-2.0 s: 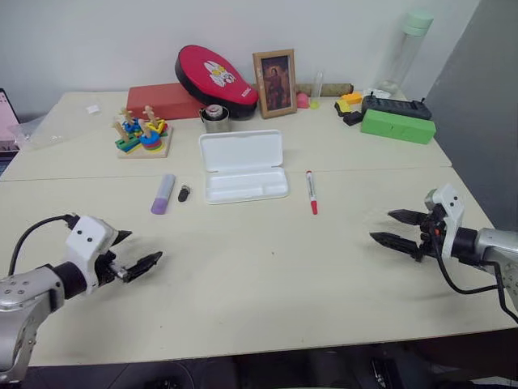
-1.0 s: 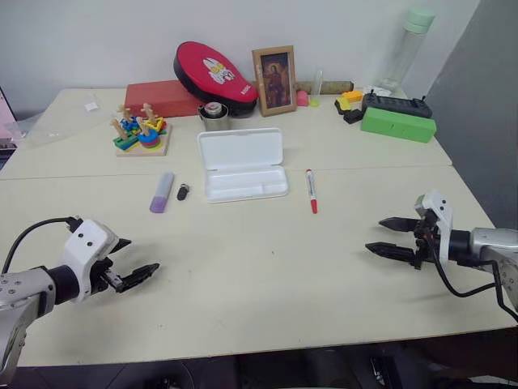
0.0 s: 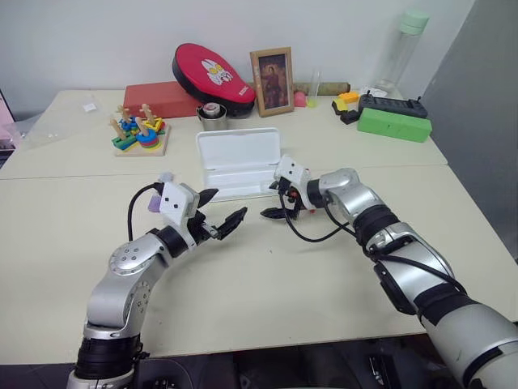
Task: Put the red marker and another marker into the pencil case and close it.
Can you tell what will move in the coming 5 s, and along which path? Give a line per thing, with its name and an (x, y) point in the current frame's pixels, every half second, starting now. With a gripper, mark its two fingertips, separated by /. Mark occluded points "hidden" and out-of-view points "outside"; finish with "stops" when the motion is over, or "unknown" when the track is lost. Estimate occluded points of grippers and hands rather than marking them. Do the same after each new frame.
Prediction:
white plastic pencil case: (244, 165) (240, 164) (254, 160) (245, 173) (243, 208) (245, 213) stops
red and white marker: (310, 190) (310, 190) (310, 190) (310, 190) (310, 190) (310, 190) (310, 190) (310, 190) (310, 190) (333, 144) (248, 185)
left gripper: (219, 190)/(247, 208) (219, 186)/(248, 204) (217, 183)/(247, 201) (198, 190)/(229, 208) (199, 199)/(229, 220) (215, 196)/(244, 220) (239, 189)/(264, 218) (258, 186)/(281, 217) (254, 182)/(278, 212) (236, 168)/(263, 197) (177, 211)/(207, 235)
right gripper: (269, 187)/(260, 213) (266, 187)/(264, 199) (264, 187)/(262, 194) (267, 201)/(264, 208) (272, 233)/(270, 240) (274, 215)/(274, 231) (312, 197)/(293, 207) (331, 200)/(299, 204) (316, 199)/(306, 199) (341, 154)/(334, 159) (264, 187)/(260, 195)

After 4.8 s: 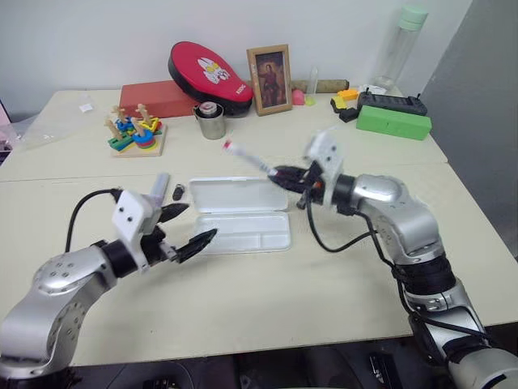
red and white marker: (256, 161) (236, 220) (238, 222) (239, 225) stops
purple highlighter marker: (158, 193) (160, 191) (160, 191) (160, 191) (162, 183) (170, 143) (177, 102) (233, 188) (236, 235) (236, 240) (236, 240)
left gripper: (189, 205)/(217, 230) (159, 220)/(191, 242) (151, 214)/(185, 228) (144, 207)/(179, 213) (145, 195)/(178, 197) (155, 159)/(179, 162) (165, 123)/(180, 128) (216, 189)/(225, 203) (221, 228)/(225, 245) (197, 208)/(210, 221) (156, 166)/(187, 174)
right gripper: (273, 169)/(268, 177) (250, 215)/(248, 224) (246, 185)/(239, 206) (242, 154)/(230, 188) (243, 134)/(228, 175) (261, 126)/(248, 167) (280, 118)/(268, 159) (305, 143)/(294, 185) (305, 165)/(295, 207) (298, 151)/(286, 192) (289, 121)/(272, 160)

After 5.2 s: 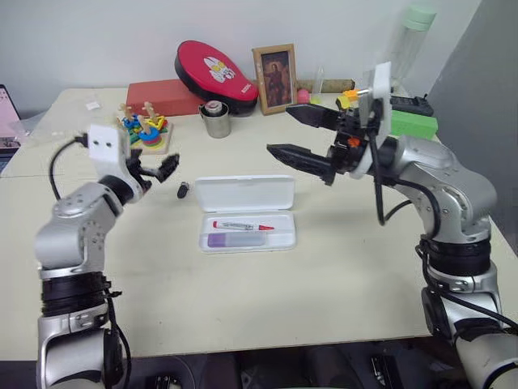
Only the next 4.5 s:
white plastic pencil case: (245, 213) (250, 213) (253, 212) (253, 212) (253, 212) (253, 212) (253, 212) (244, 215) (252, 213) (253, 228)
small black USB drive: (183, 190) (188, 188) (198, 191) (232, 208) (267, 225) (286, 236) (285, 241) (277, 241) (284, 241) hidden
left gripper: (140, 150)/(178, 155) (164, 173)/(189, 174) (191, 190)/(202, 190) (228, 205)/(237, 208) (265, 221)/(271, 227) (284, 232)/(290, 237) (289, 226)/(291, 249) (242, 173)/(266, 200) (180, 177)/(214, 197) (180, 192)/(211, 216)
right gripper: (285, 109)/(266, 147) (274, 113)/(256, 152) (272, 121)/(254, 160) (296, 145)/(280, 184) (321, 169)/(306, 208) (329, 181)/(315, 218) (330, 182)/(315, 218) (303, 118)/(284, 145) (269, 156)/(264, 164) (258, 217)/(257, 221)

